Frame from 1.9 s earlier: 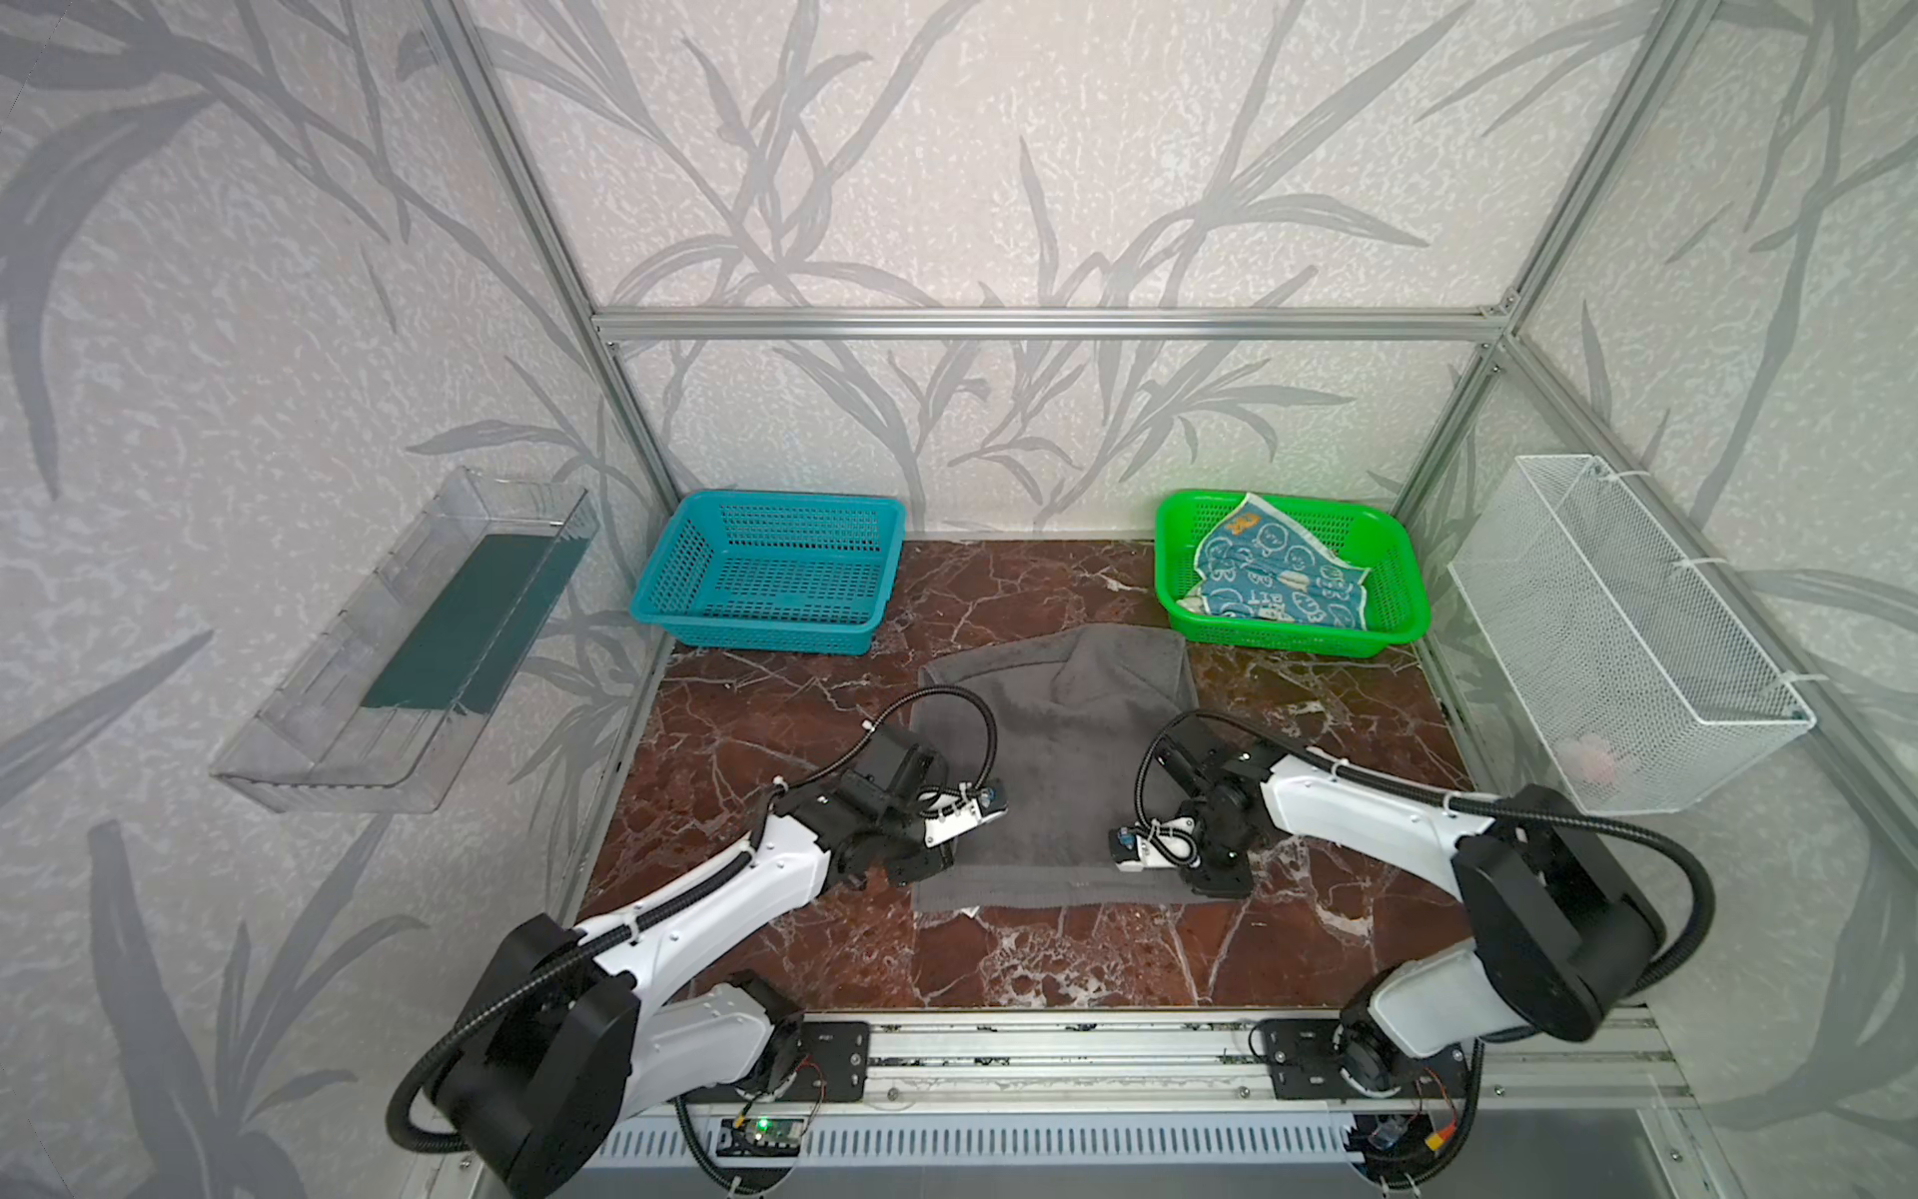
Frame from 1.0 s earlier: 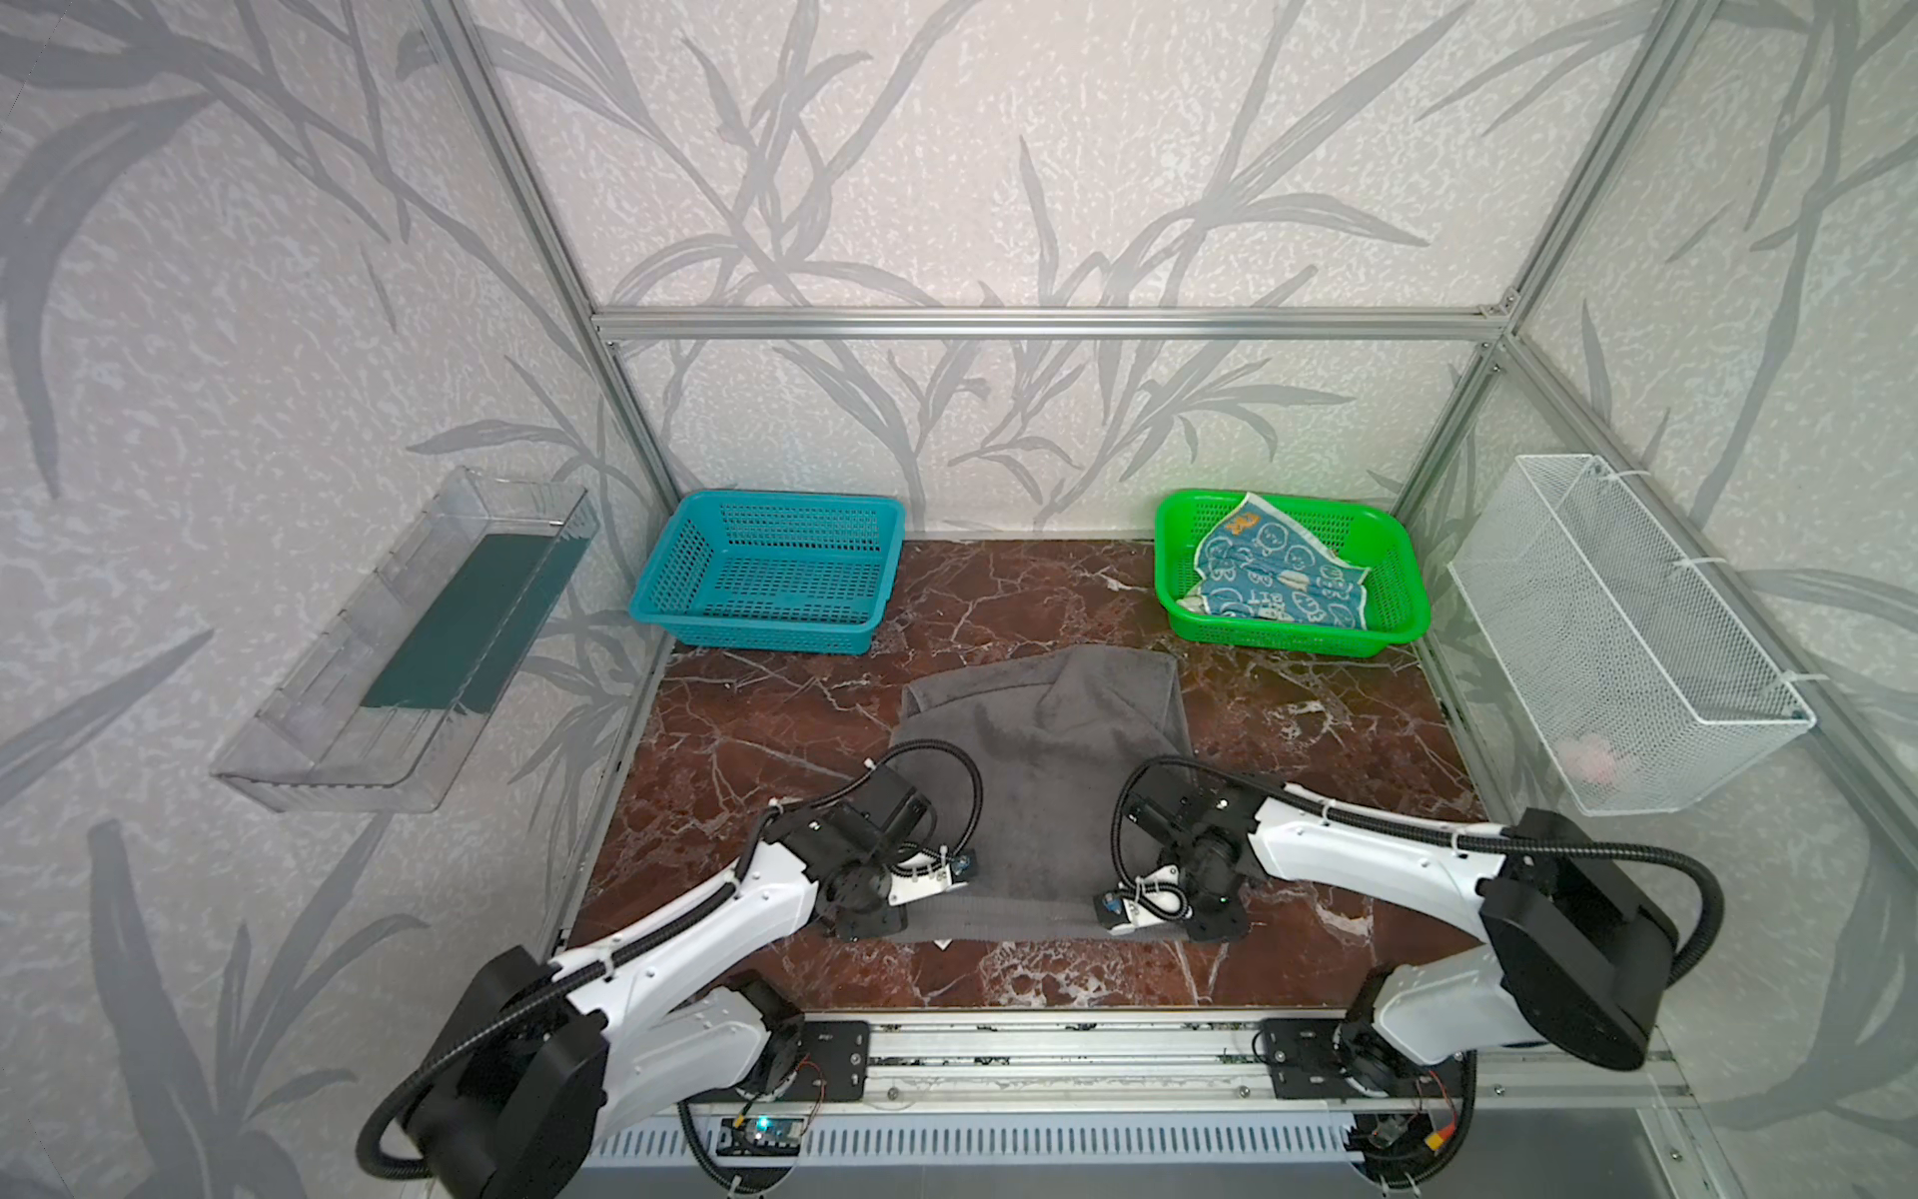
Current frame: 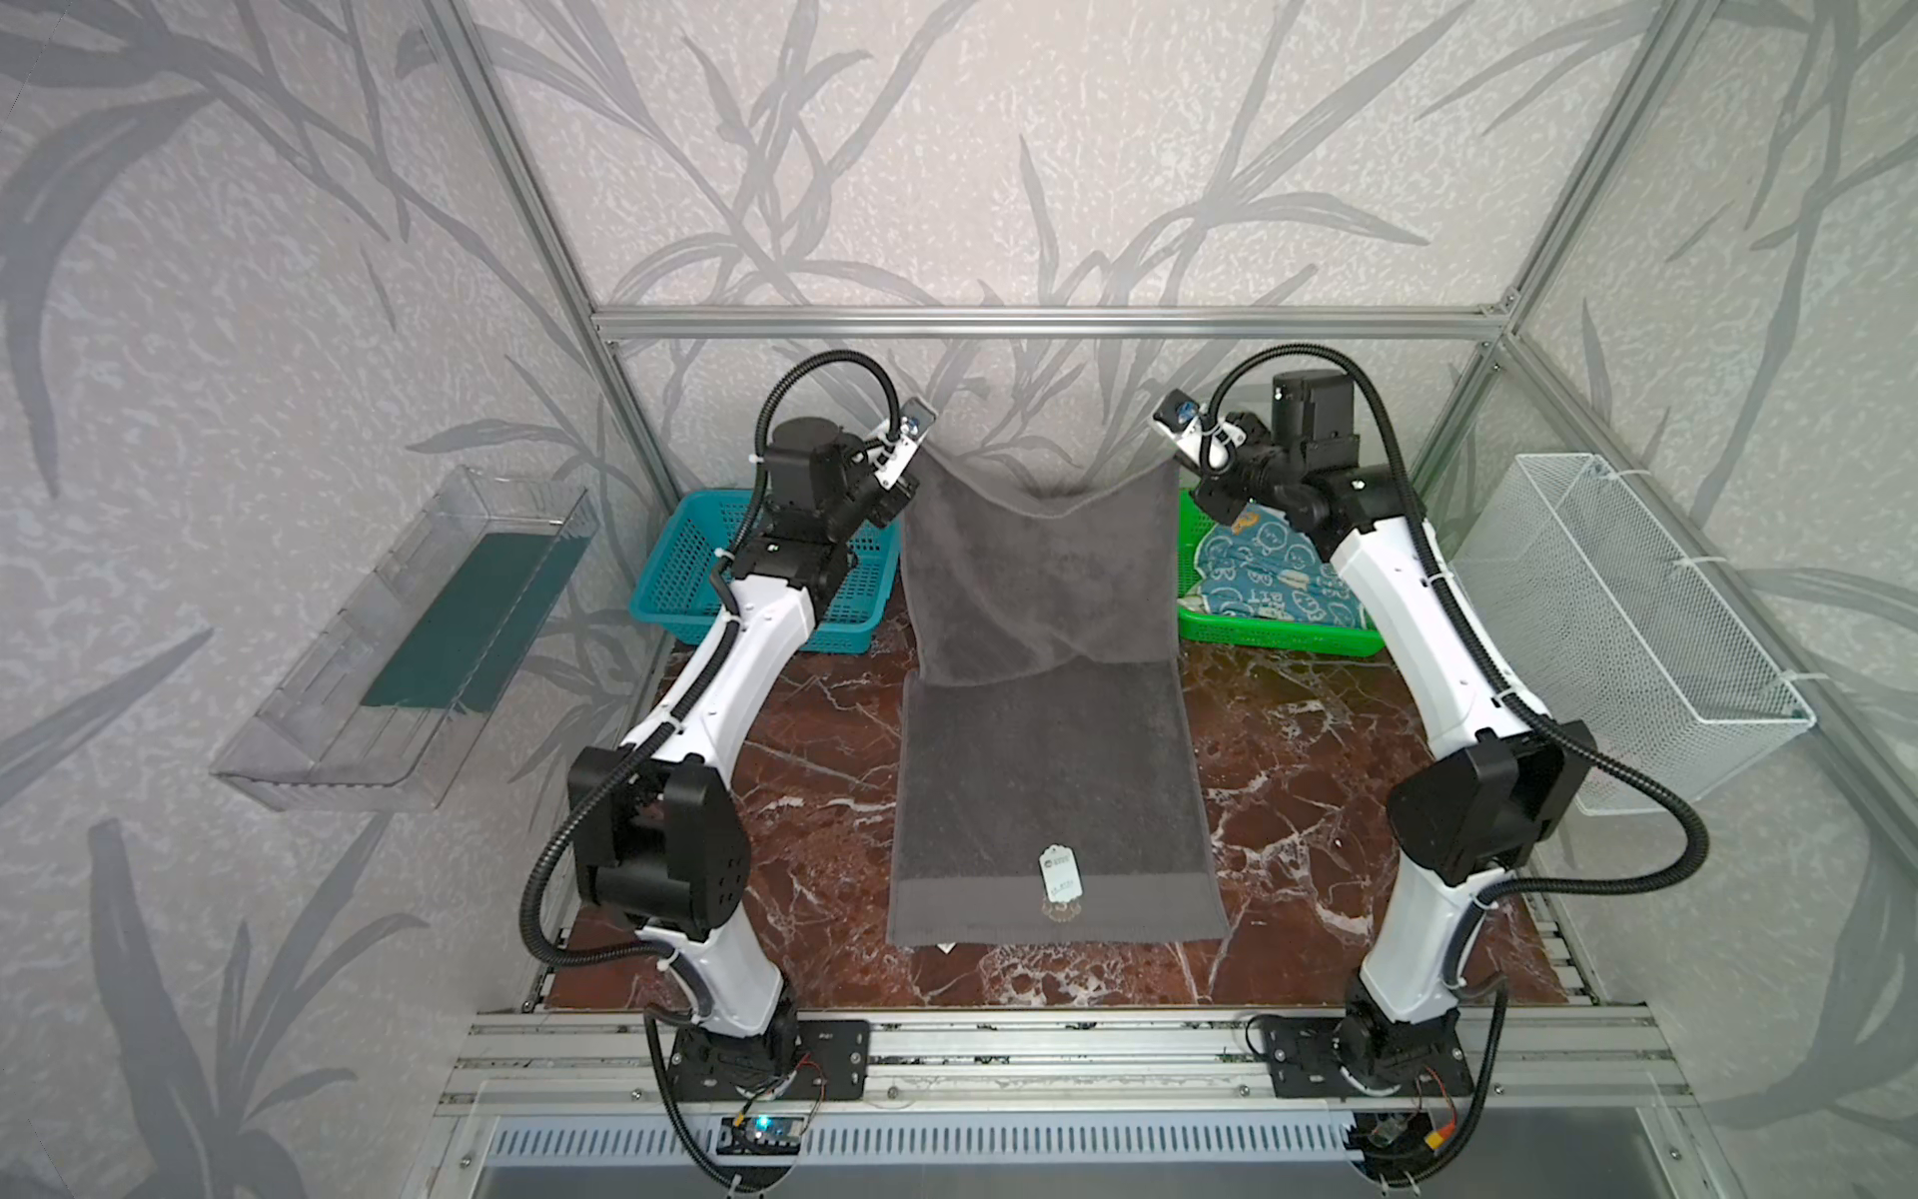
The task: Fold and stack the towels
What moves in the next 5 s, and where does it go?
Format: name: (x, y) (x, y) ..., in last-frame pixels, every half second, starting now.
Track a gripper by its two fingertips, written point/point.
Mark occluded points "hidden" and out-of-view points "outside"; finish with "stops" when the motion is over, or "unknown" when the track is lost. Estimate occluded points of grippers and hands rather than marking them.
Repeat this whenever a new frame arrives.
grey towel: (1049, 704) (1034, 686) (1035, 719) (1037, 752) (1039, 773) (1040, 779) (1043, 788) (1045, 798) stops
robot's left gripper: (901, 435)/(901, 437) (879, 366)/(880, 367) (894, 416)/(895, 417) (894, 499)/(895, 500) (917, 653)/(918, 655) (914, 774)/(915, 775) (900, 810)/(901, 811) (901, 774)/(902, 776) (902, 853)/(903, 854) (909, 884)/(910, 886) (897, 883)/(906, 919)
robot's right gripper: (1176, 456)/(1177, 455) (1169, 445)/(1170, 443) (1165, 438)/(1165, 436) (1166, 568)/(1167, 566) (1181, 665)/(1181, 663) (1187, 760)/(1187, 758) (1201, 794)/(1201, 792) (1209, 772)/(1209, 770) (1201, 864)/(1201, 862) (1205, 902)/(1204, 900) (1227, 949)/(1216, 919)

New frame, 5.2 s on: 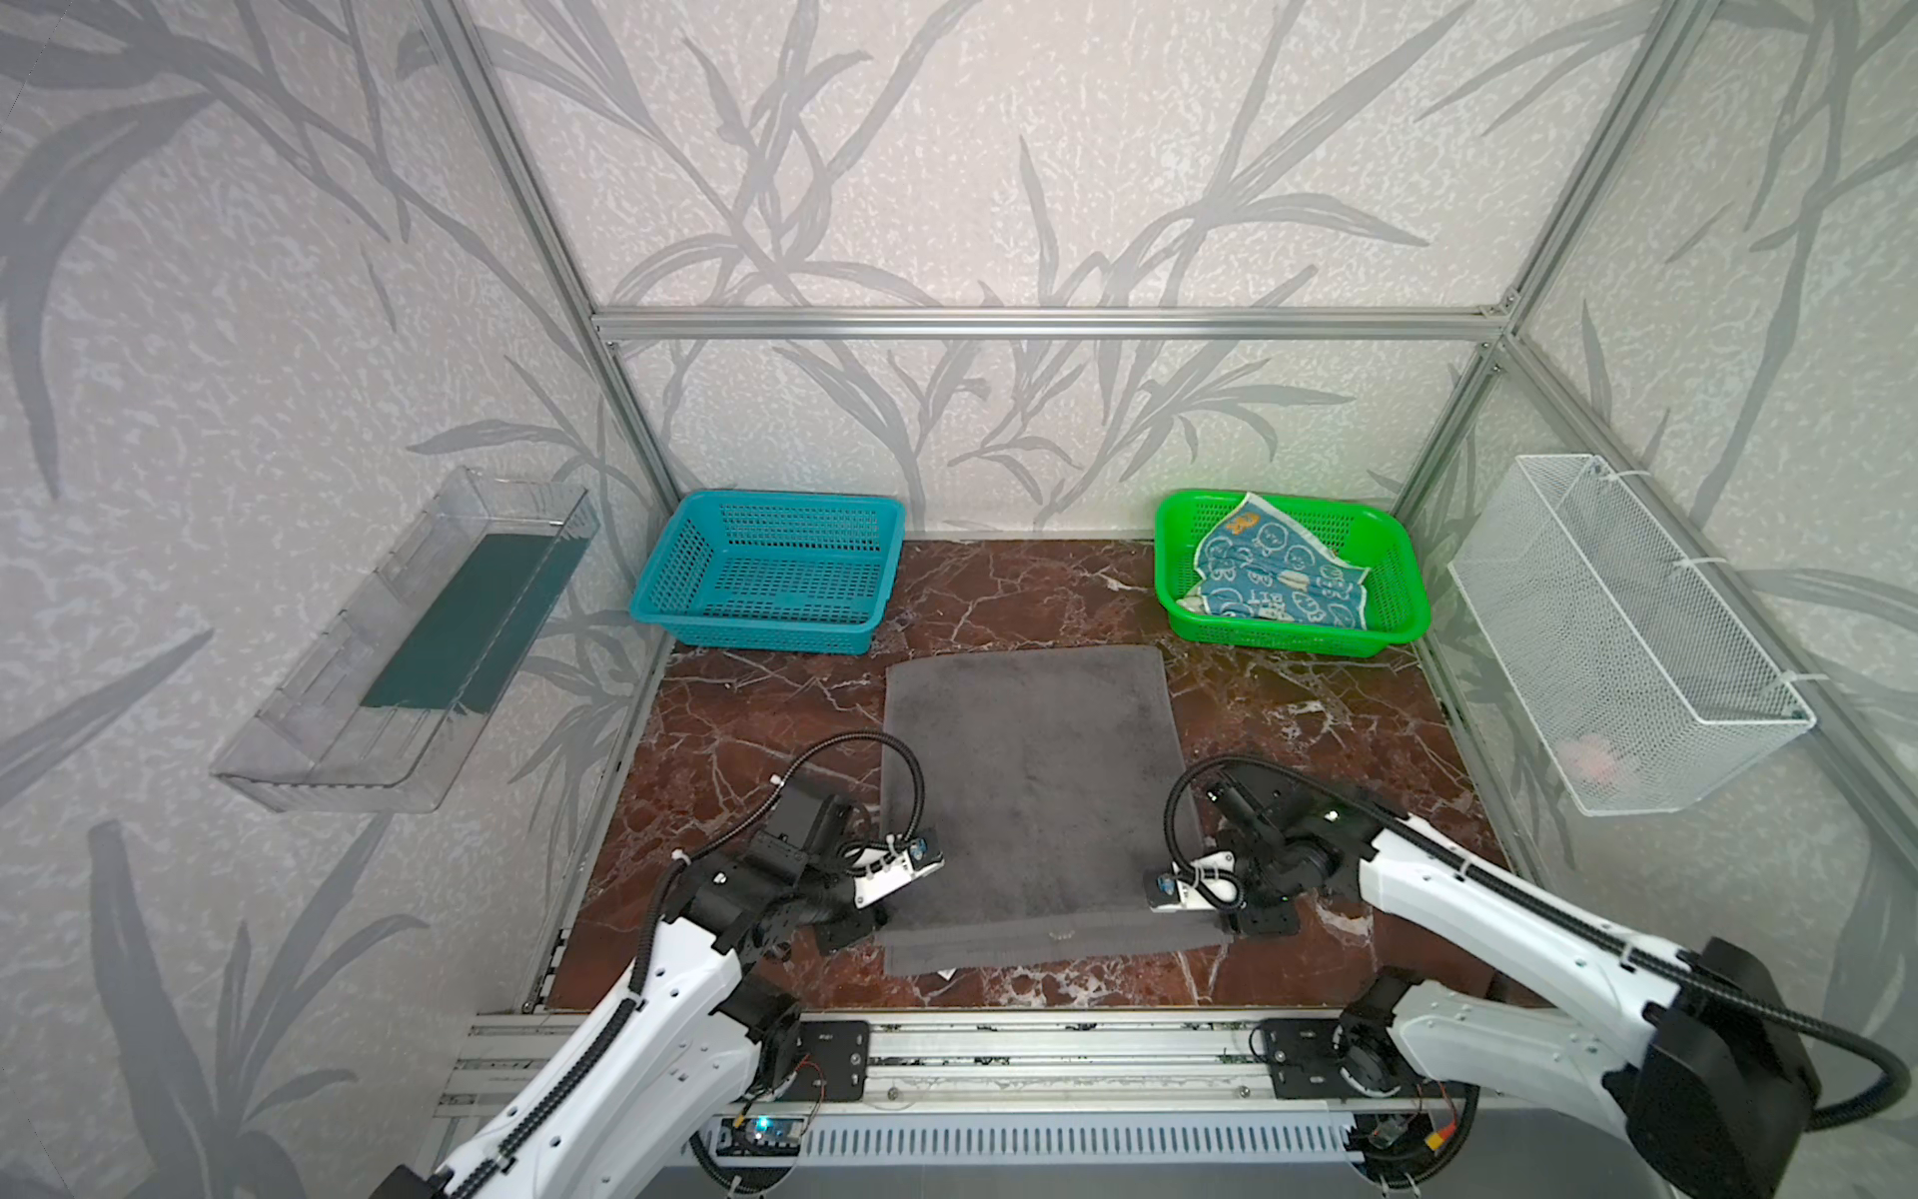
grey towel: (1043, 809) (1043, 809) (1042, 805) (1042, 776) (1045, 743) stops
robot's left gripper: (883, 873)/(894, 913) (915, 775)/(924, 780) (920, 799)/(921, 799) (936, 769)/(937, 769) (937, 735)/(938, 735) (888, 786)/(932, 782) (873, 854)/(915, 844) (877, 863)/(916, 853) (880, 867)/(903, 862) (881, 863)/(900, 859) (890, 850)/(891, 850)
robot's right gripper: (1220, 925)/(1211, 887) (1154, 793)/(1160, 786) (1158, 822)/(1159, 822) (1149, 772)/(1150, 772) (1149, 748)/(1160, 746) (1191, 813)/(1228, 815) (1188, 836)/(1221, 846) (1182, 835)/(1212, 845) (1185, 832)/(1204, 839) stops

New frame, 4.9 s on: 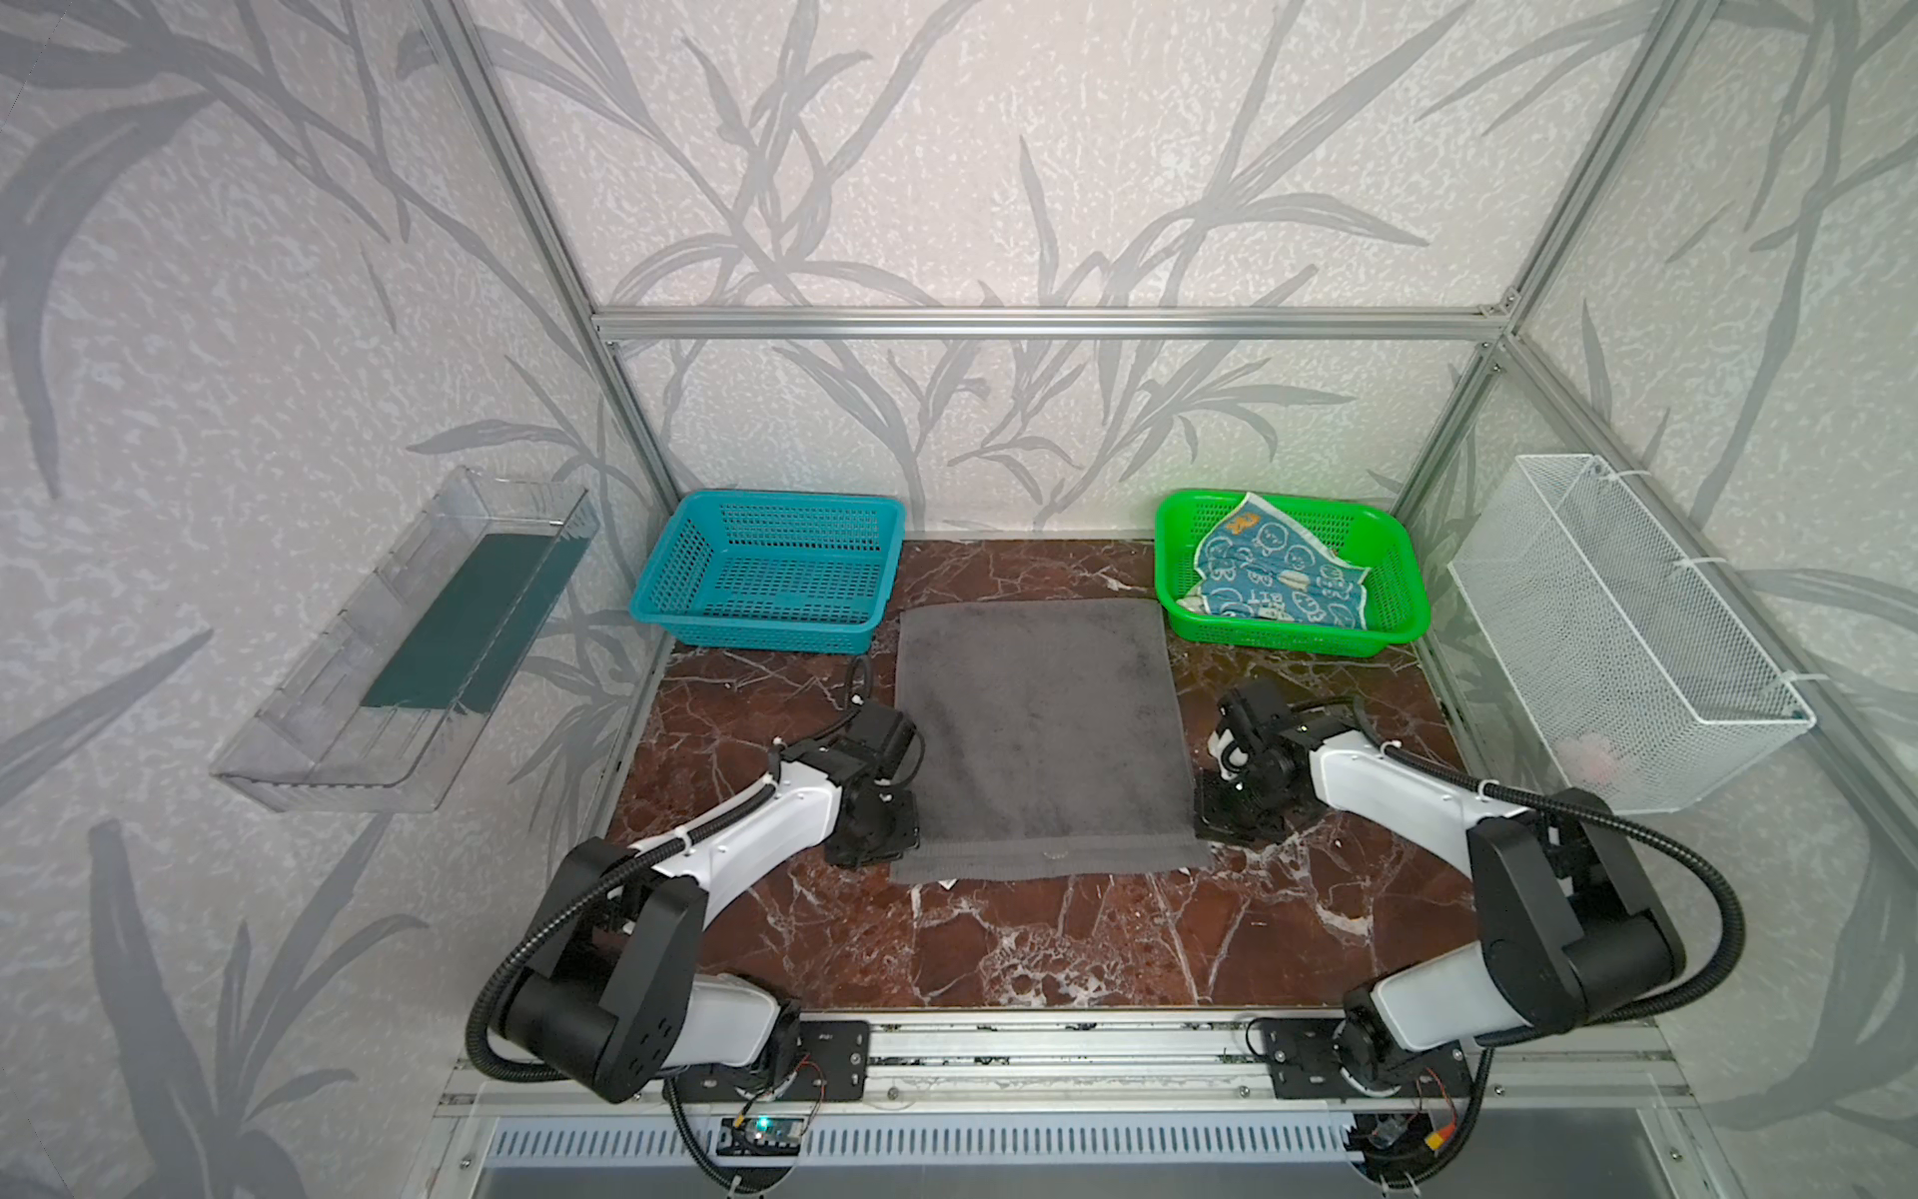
robot's left gripper: (888, 851)/(895, 850) (895, 832)/(896, 832) (901, 811)/(902, 811) (874, 857)/(915, 848) (879, 861)/(906, 852) (891, 850)/(894, 849) (888, 837)/(890, 836) (904, 797)/(906, 796) (894, 811)/(896, 811) (895, 839)/(898, 838) (897, 759)/(899, 758)
robot's right gripper: (1200, 834)/(1201, 834) (1194, 810)/(1195, 811) (1196, 797)/(1198, 797) (1192, 804)/(1193, 804) (1191, 803)/(1193, 803) (1191, 805)/(1193, 805) (1190, 806)/(1192, 806) (1186, 792)/(1188, 792) (1206, 806)/(1207, 807) (1208, 838)/(1210, 838) (1222, 767)/(1224, 767)

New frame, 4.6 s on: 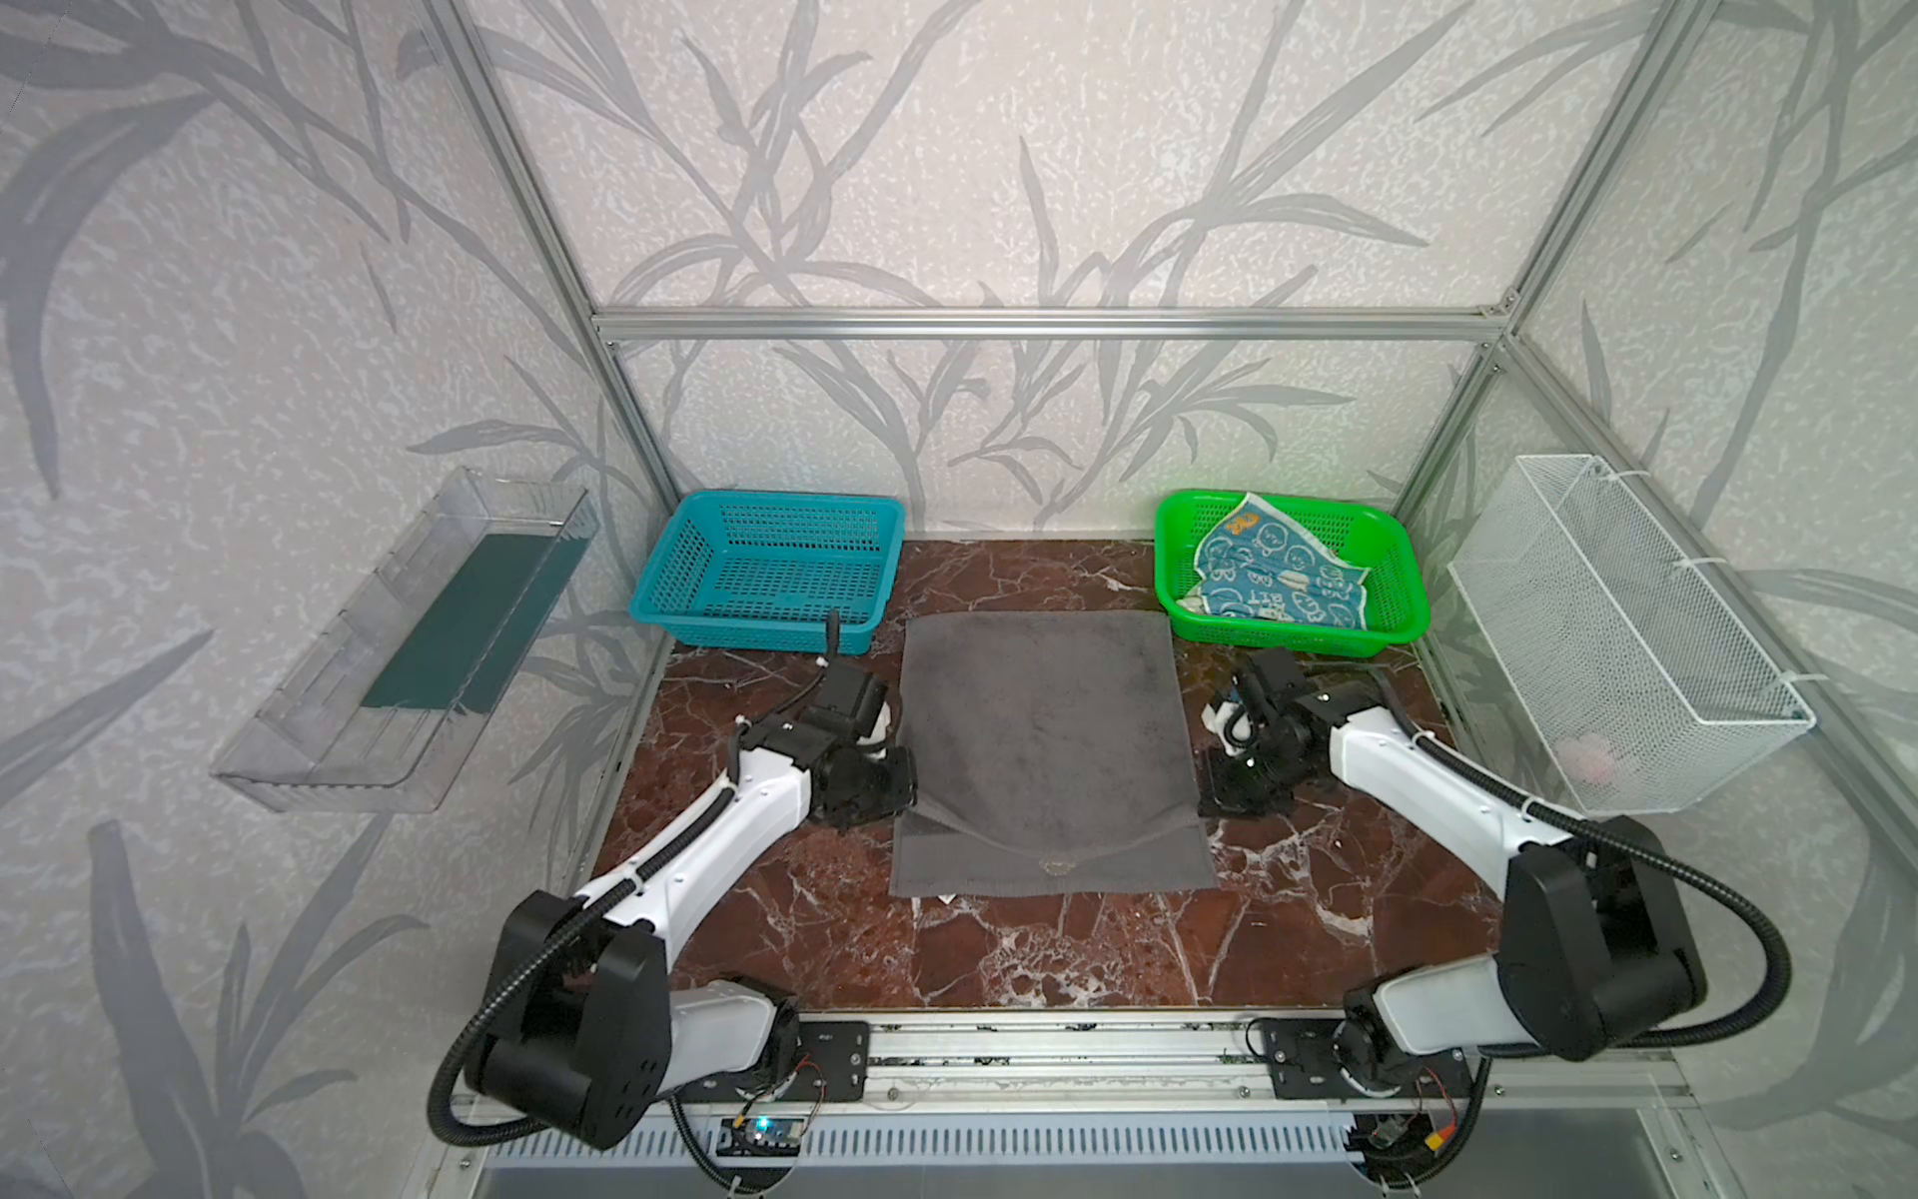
grey towel: (1046, 755) (1047, 760) (1049, 764) (1049, 764) (1049, 765) (1049, 767) (1049, 767) (1039, 778) (1029, 791) (1031, 817) (1031, 841)
robot's left gripper: (904, 800)/(906, 799) (889, 786)/(891, 786) (890, 844)/(892, 843) (896, 817)/(898, 816) (892, 851)/(898, 849) (850, 833)/(902, 821) (917, 819)/(924, 817) (895, 869)/(897, 869) (889, 788)/(896, 786) (901, 815)/(903, 815) (879, 859)/(881, 858)
robot's right gripper: (1201, 810)/(1203, 810) (1230, 806)/(1231, 806) (1225, 857)/(1227, 857) (1218, 864)/(1219, 865) (1213, 877)/(1218, 878) (1198, 838)/(1234, 842) (1168, 836)/(1170, 836) (1171, 886)/(1172, 886) (1152, 796)/(1153, 795) (1148, 819)/(1150, 819) (1182, 864)/(1183, 863)

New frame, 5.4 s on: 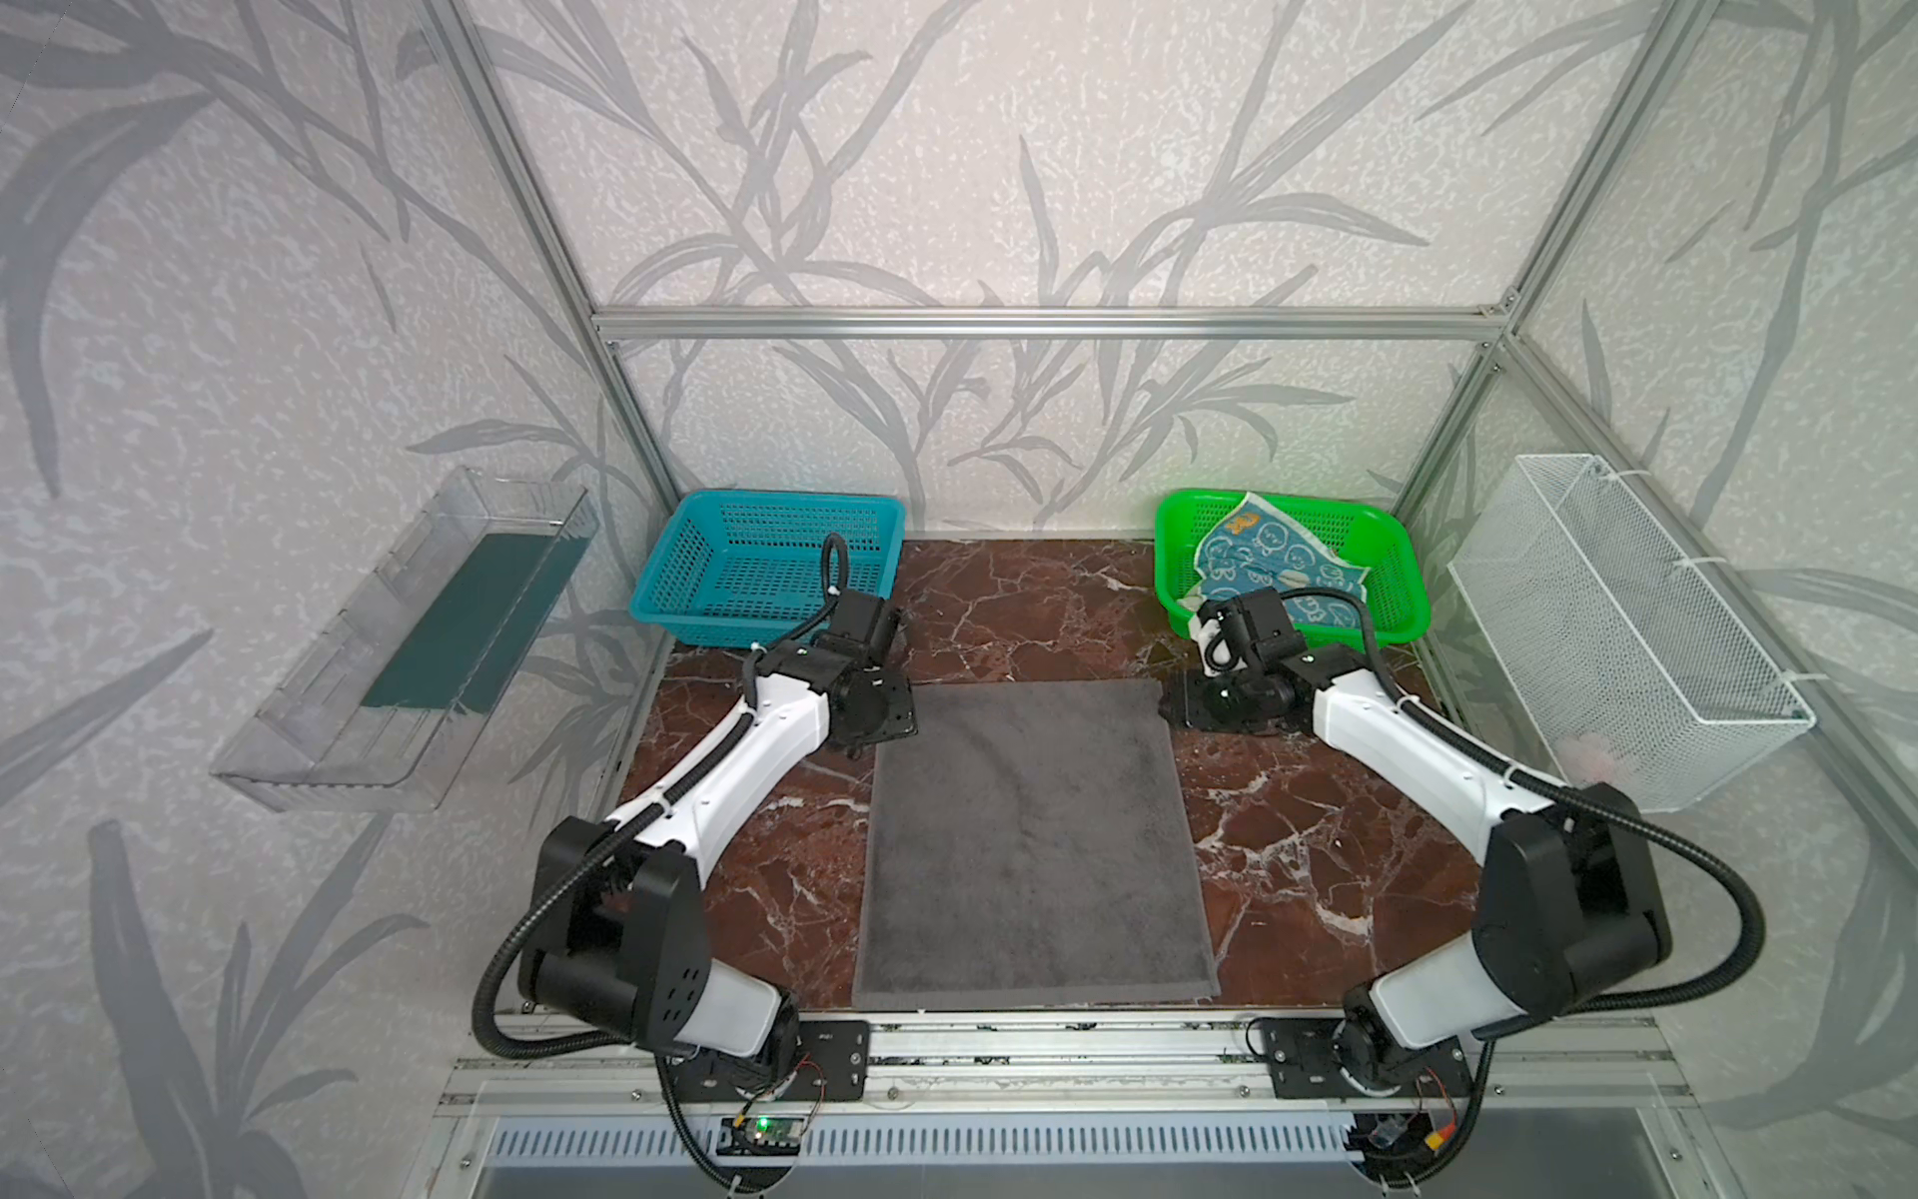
grey towel: (1031, 848) (1031, 848) (1031, 848) (1031, 848) (1031, 848) (1031, 848) (1034, 833) (1040, 791) (1040, 812) (1043, 842) (1043, 848)
robot's left gripper: (858, 730)/(903, 719) (864, 713)/(904, 702) (872, 716)/(906, 707) (868, 713)/(908, 701) (875, 699)/(911, 687) (901, 693)/(903, 693) (907, 665)/(909, 665) (920, 635)/(921, 635) (910, 680)/(912, 680) (897, 761)/(899, 761) (896, 813)/(898, 812)
robot's right gripper: (1160, 710)/(1198, 713) (1151, 687)/(1184, 696) (1137, 681)/(1165, 690) (1132, 678)/(1151, 684) (1126, 679)/(1147, 685) (1135, 684)/(1137, 684) (1149, 658)/(1151, 658) (1163, 638)/(1165, 638) (1178, 690)/(1180, 690) (1187, 791)/(1189, 791) (1192, 853)/(1194, 853)

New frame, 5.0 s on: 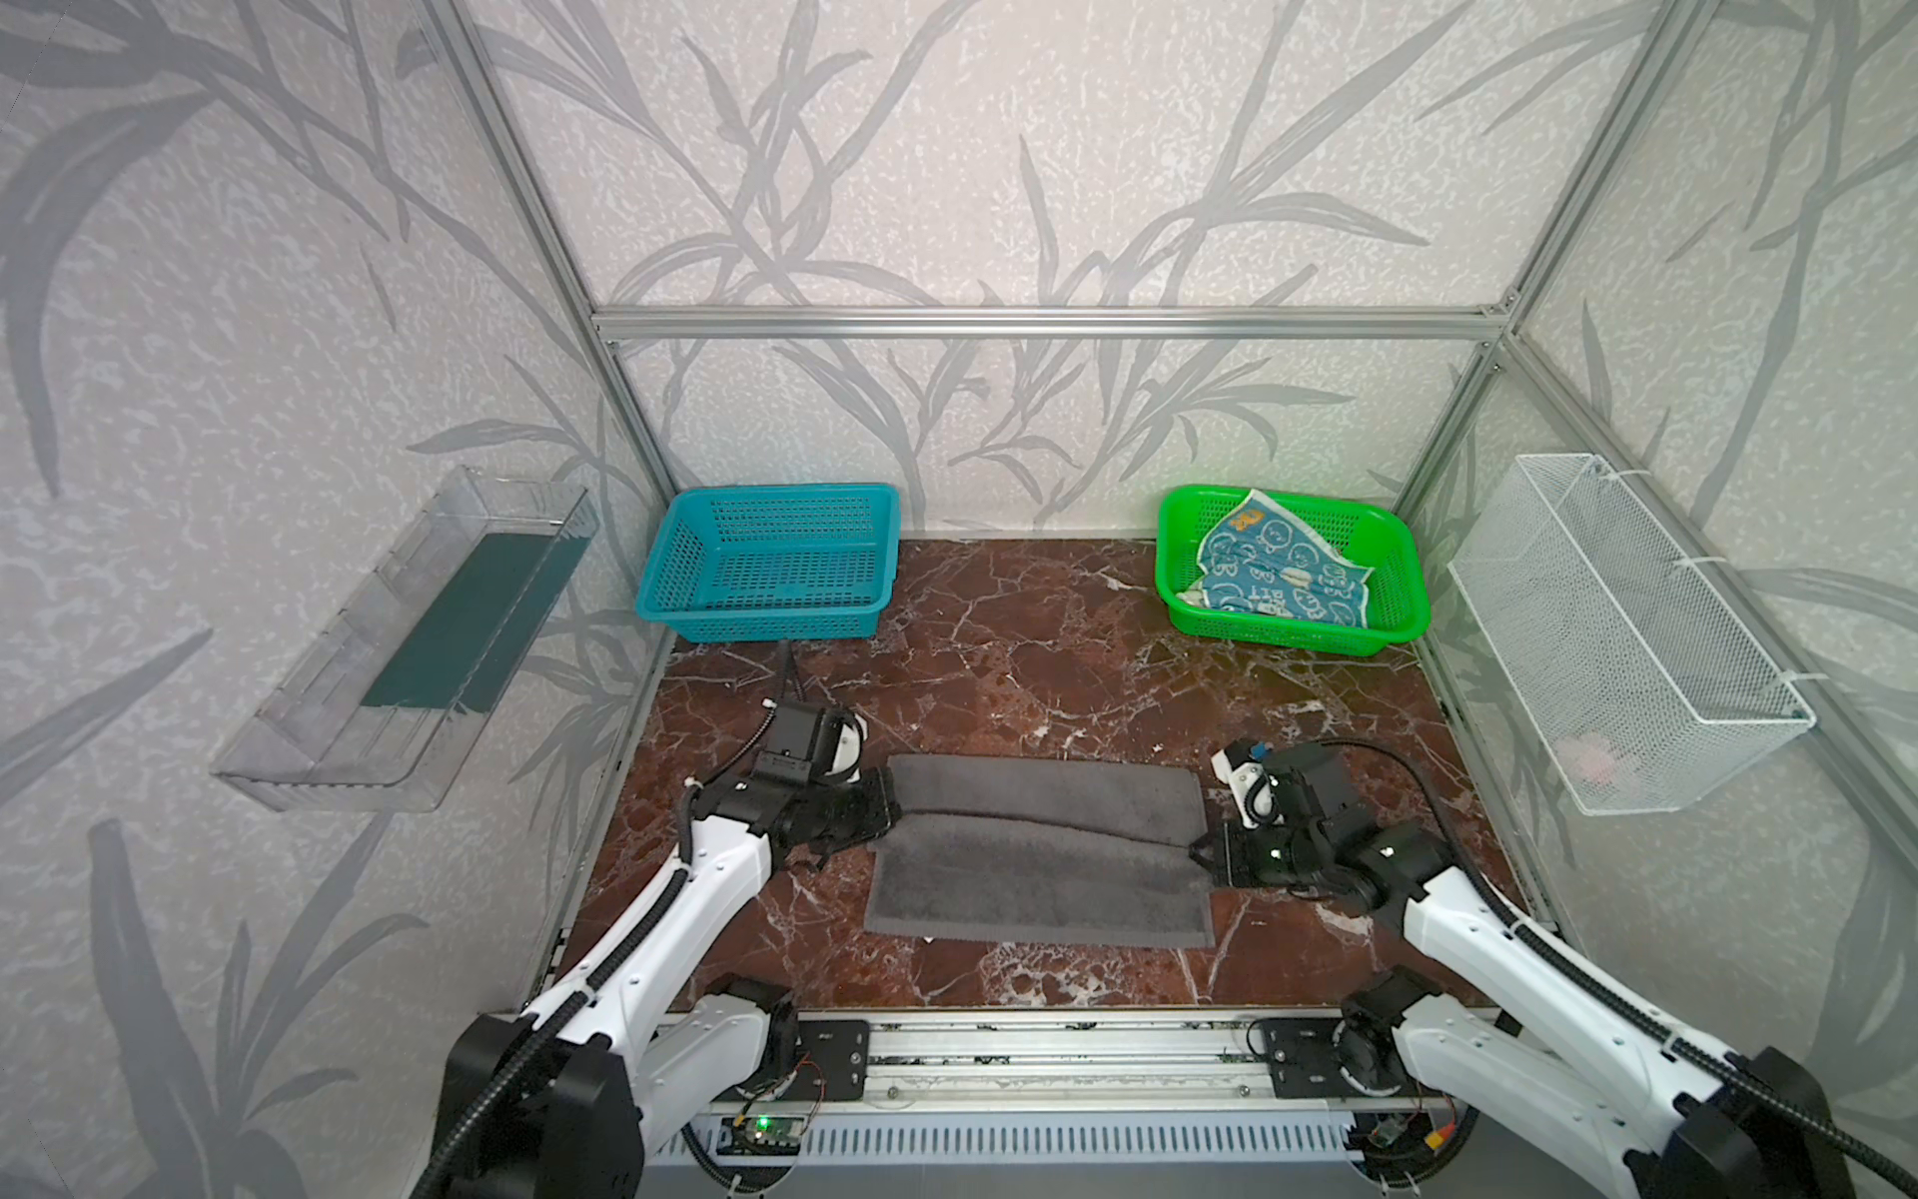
grey towel: (1043, 848) (1044, 854) (1048, 849) (1053, 835) (1058, 821) (1061, 802) stops
robot's left gripper: (896, 813)/(898, 812) (889, 845)/(891, 844) (849, 868)/(892, 847) (887, 805)/(929, 788) (914, 849)/(915, 849) (941, 783)/(943, 783) (951, 800)/(952, 799) (940, 833)/(941, 833) (893, 710)/(941, 697) (802, 730)/(867, 693) (787, 758)/(848, 714)
robot's right gripper: (1192, 853)/(1194, 853) (1190, 881)/(1193, 881) (1189, 897)/(1225, 902) (1173, 874)/(1188, 873) (1192, 902)/(1195, 902) (1188, 815)/(1190, 815) (1188, 840)/(1190, 840) (1188, 850)/(1202, 850) (1112, 823)/(1148, 751) (1024, 862)/(1021, 780) (994, 878)/(991, 800)

